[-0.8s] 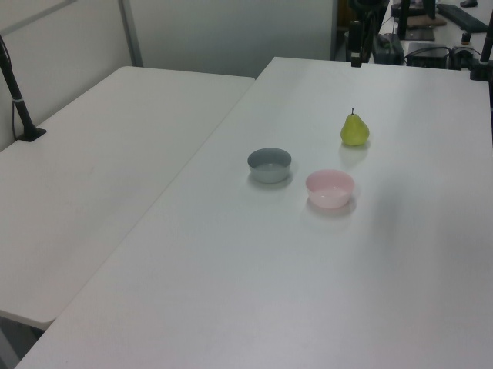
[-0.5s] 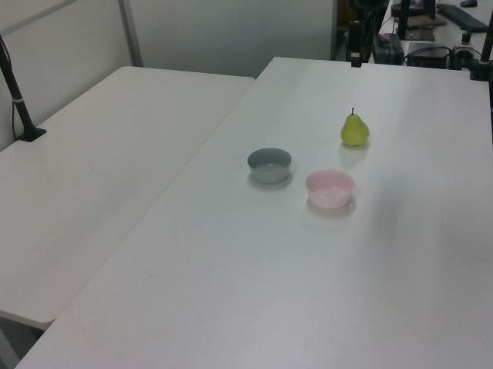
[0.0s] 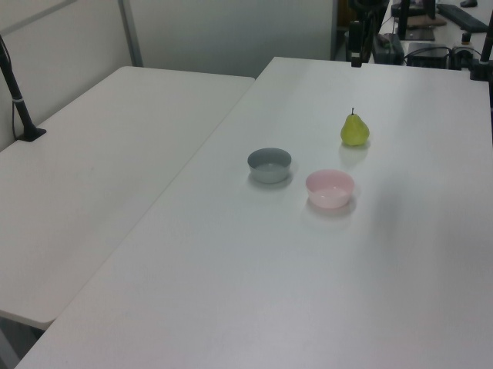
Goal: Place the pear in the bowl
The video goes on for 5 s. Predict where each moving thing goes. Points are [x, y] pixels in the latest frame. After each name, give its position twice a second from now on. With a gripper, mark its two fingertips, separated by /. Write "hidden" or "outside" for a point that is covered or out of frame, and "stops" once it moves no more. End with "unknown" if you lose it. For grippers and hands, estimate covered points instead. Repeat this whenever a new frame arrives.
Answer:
green pear: [355, 131] [355, 131] [355, 131] [355, 131] [355, 131] [355, 131] [354, 132] [354, 122] [359, 81] [350, 81] [337, 105]
gripper: [368, 51]/[357, 66] [377, 40]/[368, 54] [383, 39]/[374, 53] [374, 79]/[367, 94] [365, 114]/[359, 130] [362, 124]/[357, 139] [362, 128]/[358, 141] [361, 123]/[357, 135] [368, 80]/[363, 92] [359, 75]/[356, 87] [344, 102]/[342, 115]

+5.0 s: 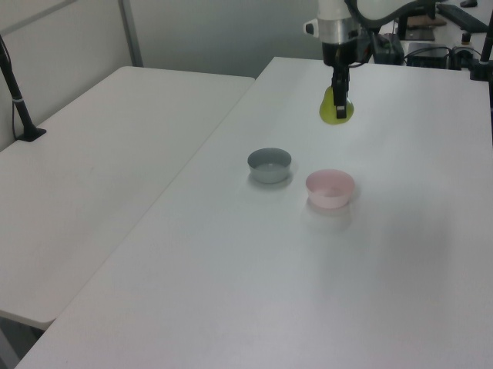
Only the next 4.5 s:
green pear: [336, 107] [331, 131] [329, 156] [329, 170] [331, 177] [333, 183] stops
gripper: [344, 104]/[342, 117] [338, 127]/[337, 142] [335, 160]/[335, 177] [335, 164]/[334, 181] [335, 168]/[335, 185] [336, 166]/[335, 187] [333, 160]/[331, 182] [342, 105]/[337, 126] [359, 56]/[352, 72] [364, 46]/[356, 61]

